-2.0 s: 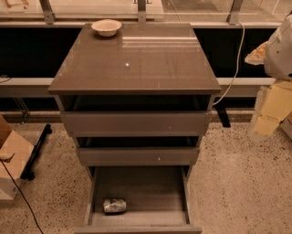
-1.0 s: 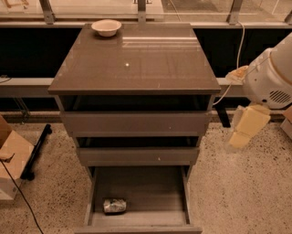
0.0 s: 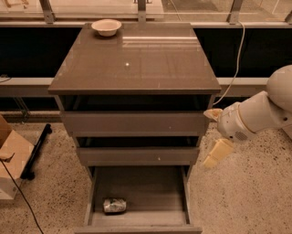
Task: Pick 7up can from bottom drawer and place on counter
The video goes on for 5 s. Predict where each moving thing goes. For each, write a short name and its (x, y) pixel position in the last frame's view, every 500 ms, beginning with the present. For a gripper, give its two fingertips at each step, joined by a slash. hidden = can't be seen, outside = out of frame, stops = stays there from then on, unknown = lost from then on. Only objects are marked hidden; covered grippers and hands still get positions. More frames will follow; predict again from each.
robot gripper: (204, 113)/(203, 167) (200, 117)/(198, 170) (188, 130)/(185, 181) (176, 141)/(173, 192) (167, 149)/(164, 198) (162, 156)/(159, 202) (159, 162)/(155, 206) (154, 166)/(151, 207) (149, 170)/(147, 209) (147, 172)/(145, 210) (145, 174)/(142, 211)

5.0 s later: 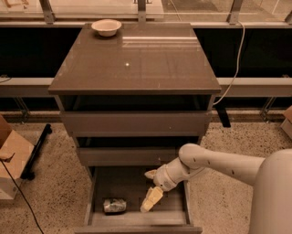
robot gripper: (145, 174)/(142, 211) (143, 175)/(139, 211) (140, 177)/(136, 212) (138, 179)/(132, 213) (136, 180)/(130, 212) (134, 179)/(127, 211) (130, 179)/(123, 212) (126, 178)/(118, 211) (124, 180)/(115, 212) (123, 184)/(114, 212) (120, 191)/(113, 211)

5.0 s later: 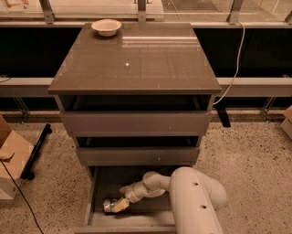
silver and green 7up can: (115, 206) (115, 204) (115, 205) (116, 205) (119, 204) (123, 204) (130, 206) (136, 202) (138, 197) (141, 192) (144, 186)
robot gripper: (120, 191)/(113, 211) (117, 196)/(113, 208) (117, 197)/(114, 209) (118, 196)/(116, 209) (121, 195)/(120, 209) (126, 194)/(126, 210) (135, 192)/(136, 213) (137, 191)/(139, 209) (138, 185)/(142, 204) (140, 179)/(145, 199) (143, 173)/(149, 193)

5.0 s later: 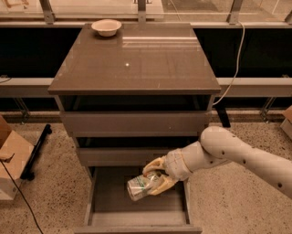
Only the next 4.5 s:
silver and green 7up can: (144, 186) (146, 169) (146, 147) (146, 135) (147, 118) (151, 98) (159, 76) (160, 68) (159, 64) (159, 61)
robot gripper: (143, 173)/(149, 193) (145, 156)/(152, 177) (144, 133)/(152, 155) (142, 121)/(152, 143) (145, 104)/(152, 126) (151, 84)/(155, 107) (160, 63)/(162, 85) (162, 56)/(161, 76) (162, 53)/(160, 72) (162, 51)/(159, 69)

